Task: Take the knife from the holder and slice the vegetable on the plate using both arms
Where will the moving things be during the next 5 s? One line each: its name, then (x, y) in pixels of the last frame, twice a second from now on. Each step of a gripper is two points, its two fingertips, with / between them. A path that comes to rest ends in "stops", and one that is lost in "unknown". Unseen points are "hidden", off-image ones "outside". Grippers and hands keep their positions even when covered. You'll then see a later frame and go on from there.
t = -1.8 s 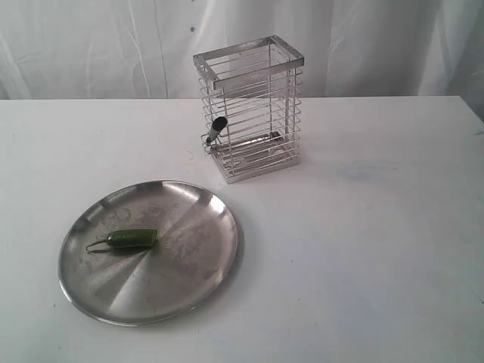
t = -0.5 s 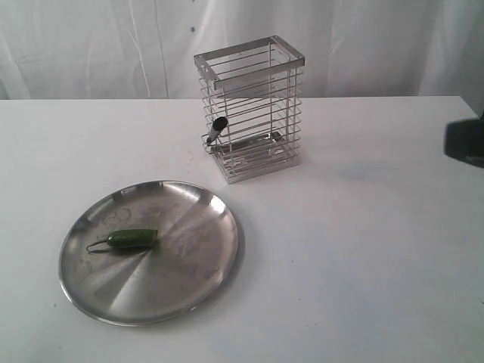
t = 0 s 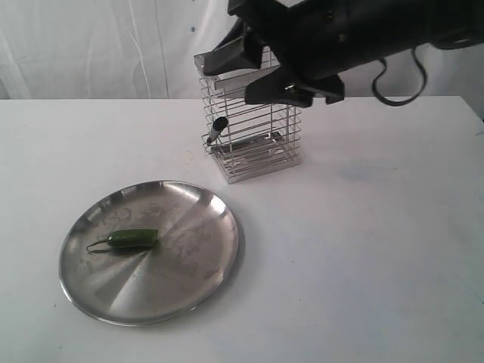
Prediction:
black knife: (216, 131) (216, 131) (216, 131) (215, 130) (210, 129) (207, 134) (211, 118) (215, 102) (248, 117) (267, 139) (238, 163)
wire knife holder: (250, 110) (250, 110) (250, 110) (247, 110) (231, 109) (216, 110) stops
robot's right gripper: (205, 68)/(243, 97) (189, 101)/(224, 128) (196, 123)/(229, 145) (200, 121)/(220, 136) (201, 115)/(217, 125) (215, 106)/(229, 111) (225, 87)/(237, 86) (230, 60)/(242, 59) (266, 76)/(279, 72) (302, 144)/(318, 139) (249, 140)/(267, 135)

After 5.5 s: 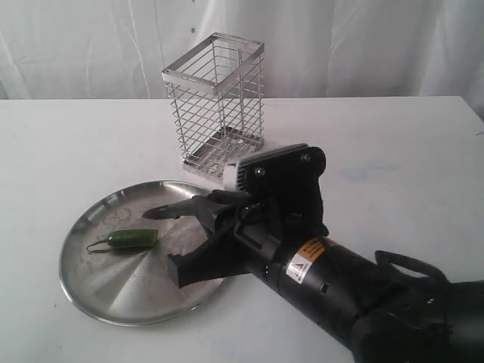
black knife: (184, 209) (166, 238) (159, 262) (166, 271) (163, 273) (156, 261) (146, 258) (172, 235) (172, 218) (195, 209) (219, 218)
green vegetable: (130, 239) (127, 250) (128, 256) (133, 250) (136, 247) (147, 236) (153, 229) stops
robot's left gripper: outside outside outside outside outside outside outside outside outside (21, 212)/(67, 231) (68, 188)/(111, 189)
robot's right gripper: (193, 208)/(210, 202) (177, 248)/(193, 240) (182, 306)/(198, 297) (193, 335)/(209, 326) (195, 348)/(212, 340) (181, 329)/(198, 325) (167, 329)/(184, 320) (198, 295)/(214, 288) (194, 280)/(210, 274) (205, 293)/(220, 286) (292, 292)/(300, 276)

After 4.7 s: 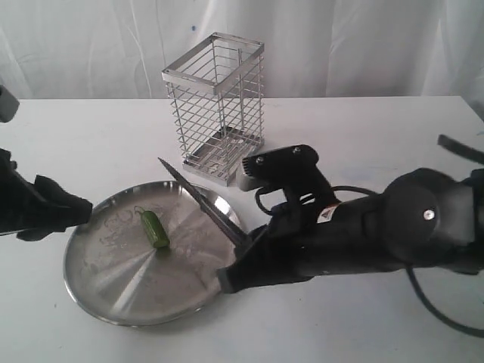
black knife: (206, 206) (227, 225) (276, 180) (276, 169) (275, 165) (275, 164) (272, 157) (268, 146) (266, 136) (266, 136) (269, 119)
robot's left gripper: (56, 204)/(97, 208) (68, 181)/(111, 182) (118, 202)/(128, 241) (150, 181)/(152, 218) (157, 158)/(185, 142) (173, 193)/(203, 190) (90, 261)/(87, 302) (81, 131)/(116, 122) (112, 218)/(153, 208) (137, 222)/(175, 212) (143, 232)/(177, 217)
robot's right gripper: (236, 262)/(250, 255) (284, 257)/(290, 241) (312, 221)/(324, 212) (316, 209)/(329, 201) (312, 212)/(326, 204) (311, 211)/(325, 203) (304, 200)/(318, 193) (298, 194)/(312, 189) (301, 184)/(316, 179) (301, 183)/(316, 178) (306, 166)/(321, 160)

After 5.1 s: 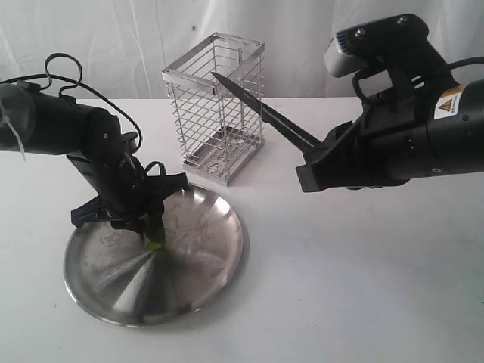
black knife: (269, 115) (296, 132) (306, 154) (306, 154) (306, 151) (305, 151) (306, 149) (307, 146) (308, 144) (308, 139) (305, 153)
green vegetable: (152, 230) (110, 238) (104, 267) (119, 246) (130, 236) (130, 237) (130, 237) (130, 237) (131, 237) (132, 249) (135, 250)
round steel plate: (154, 253) (137, 263) stops
robot's left gripper: (147, 232)/(170, 221) (98, 243)/(117, 223) (91, 275)/(109, 254) (97, 248)/(124, 216) (78, 154)/(121, 150) (109, 197)/(109, 234) (131, 215)/(113, 252) (133, 213)/(119, 246) (139, 217)/(126, 249) (134, 244)/(131, 267) (127, 260)/(135, 286)
robot's right gripper: (307, 165)/(322, 159) (334, 179)/(349, 172) (345, 198)/(361, 190) (347, 197)/(362, 189) (348, 195)/(363, 187) (347, 194)/(362, 186) (347, 194)/(362, 186) (353, 190)/(369, 182) (354, 189)/(370, 181) (352, 183)/(367, 175) (348, 186)/(364, 179)

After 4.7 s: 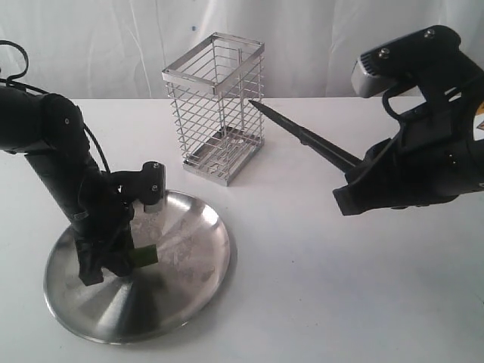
black knife: (307, 137) (304, 164) (301, 185) hidden hidden hidden (167, 228) (165, 232) (162, 236) (151, 248) (145, 259)
green vegetable: (133, 258) (136, 244) (138, 232) (140, 226) (142, 220) (142, 219) (141, 222) (136, 233) (131, 244) (131, 241) (136, 230)
robot's left gripper: (134, 253)/(135, 275) (123, 259)/(133, 284) (96, 193)/(116, 216) (86, 179)/(115, 195) (90, 177)/(121, 189) (95, 176)/(126, 188) (95, 176)/(126, 187) (98, 173)/(129, 184) (99, 173)/(130, 184) (101, 173)/(132, 184) (106, 181)/(137, 191)
robot's right gripper: (350, 184)/(366, 177) (346, 190)/(362, 184) (315, 237)/(333, 235) (216, 265)/(234, 262) (186, 284)/(204, 281) (160, 290)/(178, 287) (170, 288)/(188, 286) (168, 303)/(186, 302) (154, 302)/(173, 300) (143, 318)/(163, 315) (145, 323)/(165, 320)

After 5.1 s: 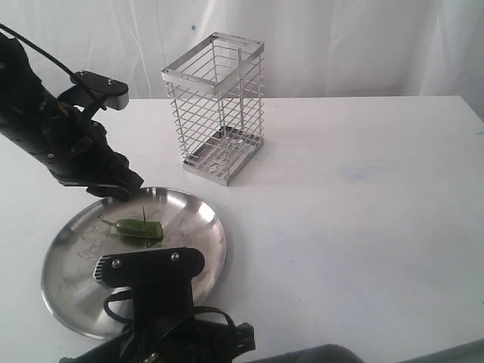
black knife: (147, 260) (149, 263) (147, 266) (148, 266) (148, 266) (148, 266) (151, 268) (150, 269) (149, 270) (149, 280) (146, 281)
green vegetable: (137, 228) (133, 239) (134, 238) (134, 238) (134, 238) (134, 238) (135, 237) (135, 238) (135, 238) (132, 245) (126, 249)
robot's left gripper: (109, 183)/(139, 192) (114, 183)/(145, 190) (116, 183)/(147, 190) (122, 203)/(146, 208) (142, 209)/(145, 210) (148, 210)/(151, 210) (153, 226)/(156, 227) (153, 209)/(156, 209) (154, 212)/(157, 213) (159, 222)/(161, 222) (166, 194)/(168, 195)
robot's right gripper: (146, 328)/(166, 324) (143, 329)/(163, 325) (142, 337)/(161, 333) (143, 339)/(162, 336) (143, 340)/(162, 336) (143, 340)/(162, 336) (144, 341)/(163, 338) (142, 345)/(162, 341) (140, 348)/(160, 345) (141, 351)/(161, 348) outside

